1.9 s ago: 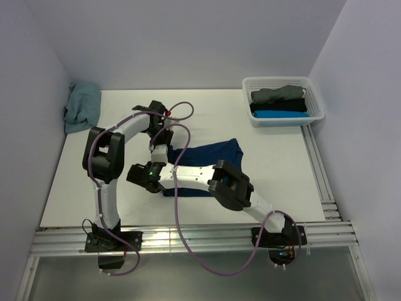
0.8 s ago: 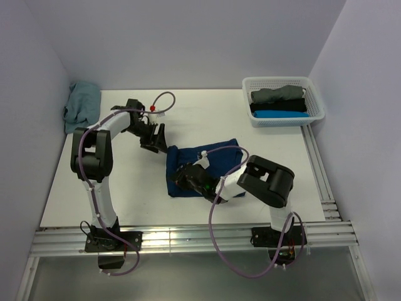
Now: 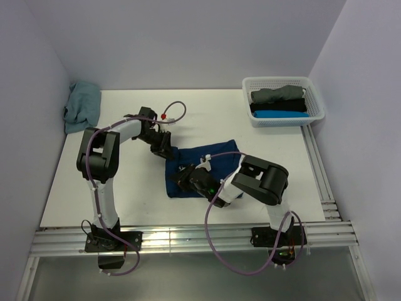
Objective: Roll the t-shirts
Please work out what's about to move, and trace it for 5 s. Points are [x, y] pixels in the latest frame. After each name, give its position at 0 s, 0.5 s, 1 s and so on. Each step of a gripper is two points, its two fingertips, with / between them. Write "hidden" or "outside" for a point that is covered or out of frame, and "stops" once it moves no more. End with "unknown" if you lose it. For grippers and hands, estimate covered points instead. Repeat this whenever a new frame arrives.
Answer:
navy blue t-shirt: [204, 171] [204, 171] [204, 171] [204, 171] [204, 171] [204, 171] [205, 171] [205, 171] [205, 170] [198, 169] [193, 169]
robot's left gripper: [172, 159]/[174, 159] [171, 159]/[173, 159] [171, 158]/[173, 158] [170, 157]/[172, 158] [170, 157]/[172, 158] [170, 157]/[173, 158] [170, 157]/[173, 158] [170, 157]/[174, 158] [169, 147]/[179, 150] [159, 144]/[168, 144] [159, 156]/[168, 156]
robot's right gripper: [169, 177]/[170, 178] [166, 188]/[170, 190] [164, 196]/[172, 199] [161, 168]/[170, 170] [167, 166]/[175, 167] [169, 170]/[177, 170] [166, 168]/[175, 168] [167, 170]/[176, 169] [173, 173]/[178, 173] [170, 170]/[173, 171] [162, 170]/[164, 171]

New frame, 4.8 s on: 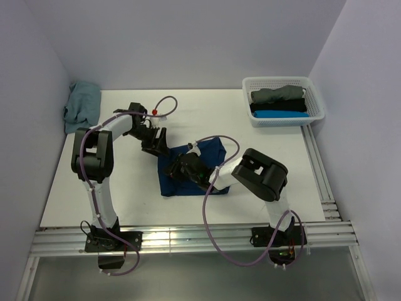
robot's left gripper: [160, 155]/[169, 156] [156, 155]/[167, 155] [163, 157]/[167, 157] [165, 157]/[167, 157] [165, 157]/[166, 157] [165, 156]/[166, 157] [165, 156]/[166, 156] [165, 156]/[167, 157] [162, 155]/[169, 156] [161, 145]/[174, 147] [161, 152]/[173, 152]
robot's right gripper: [162, 170]/[164, 172] [163, 170]/[165, 171] [162, 168]/[167, 172] [161, 176]/[169, 179] [163, 186]/[173, 188] [151, 162]/[163, 163] [158, 163]/[169, 163] [156, 164]/[167, 163] [164, 167]/[168, 166] [171, 166]/[174, 167] [172, 165]/[173, 166]

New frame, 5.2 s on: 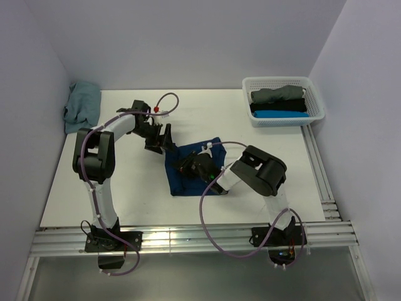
robot's left gripper: [163, 153]/[175, 152] [170, 153]/[171, 153] [170, 152]/[172, 153] [171, 152]/[173, 153] [171, 153]/[173, 153] [169, 152]/[176, 153] [167, 144]/[180, 145] [164, 155]/[175, 154] [170, 152]/[178, 151] [172, 152]/[174, 152] [170, 154]/[172, 154]
robot's right gripper: [171, 164]/[172, 166] [169, 162]/[173, 166] [167, 167]/[177, 171] [163, 162]/[173, 163] [163, 165]/[173, 165] [169, 169]/[176, 168] [176, 169]/[179, 170] [171, 164]/[173, 166] [170, 165]/[173, 168] [167, 167]/[175, 171] [167, 188]/[176, 190]

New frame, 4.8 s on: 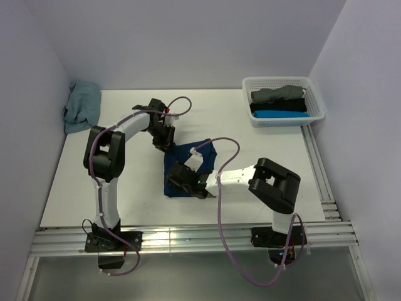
robot's left gripper: [170, 154]/[173, 154] [170, 154]/[172, 154] [170, 153]/[173, 154] [171, 154]/[173, 154] [169, 153]/[175, 154] [167, 145]/[180, 146] [165, 148]/[177, 149] [170, 157]/[176, 157] [172, 156]/[175, 156] [172, 156]/[175, 157] [170, 156]/[179, 157]
robot's right gripper: [167, 180]/[176, 184] [172, 193]/[182, 195] [153, 160]/[164, 162] [166, 164]/[176, 164] [167, 168]/[177, 167] [171, 169]/[178, 170] [176, 166]/[180, 168] [171, 164]/[175, 168] [168, 165]/[178, 168] [164, 162]/[174, 163] [172, 167]/[177, 168]

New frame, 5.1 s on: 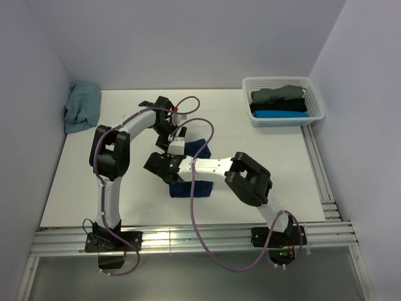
robot's left gripper: [171, 153]/[182, 155] [167, 146]/[179, 146] [170, 157]/[179, 157] [173, 156]/[176, 156] [174, 156]/[176, 156] [173, 155]/[178, 156] [171, 137]/[185, 139] [168, 154]/[179, 154] [173, 156]/[179, 156] stops
robot's right gripper: [173, 168]/[177, 168] [179, 168]/[182, 169] [175, 165]/[176, 166] [169, 164]/[178, 168] [166, 164]/[177, 165] [170, 169]/[179, 170] [175, 172]/[181, 172] [178, 167]/[182, 169] [177, 167]/[180, 169] [172, 166]/[181, 169] [168, 163]/[179, 164]

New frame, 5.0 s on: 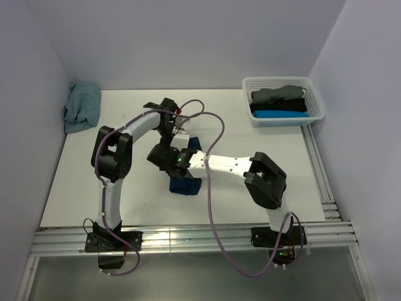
robot's left gripper: [176, 156]/[179, 156] [176, 154]/[181, 156] [177, 142]/[190, 145] [175, 149]/[186, 151] [177, 150]/[187, 152] [179, 153]/[188, 154] [179, 152]/[188, 154] [179, 152]/[188, 154] [179, 152]/[188, 154] [179, 152]/[188, 155] [177, 148]/[190, 152]
robot's right gripper: [168, 163]/[178, 164] [171, 167]/[181, 168] [179, 172]/[188, 173] [182, 170]/[187, 172] [182, 171]/[186, 173] [182, 170]/[188, 174] [186, 167]/[197, 172] [188, 159]/[200, 164] [183, 159]/[196, 164] [183, 161]/[192, 164] [186, 162]/[189, 164]

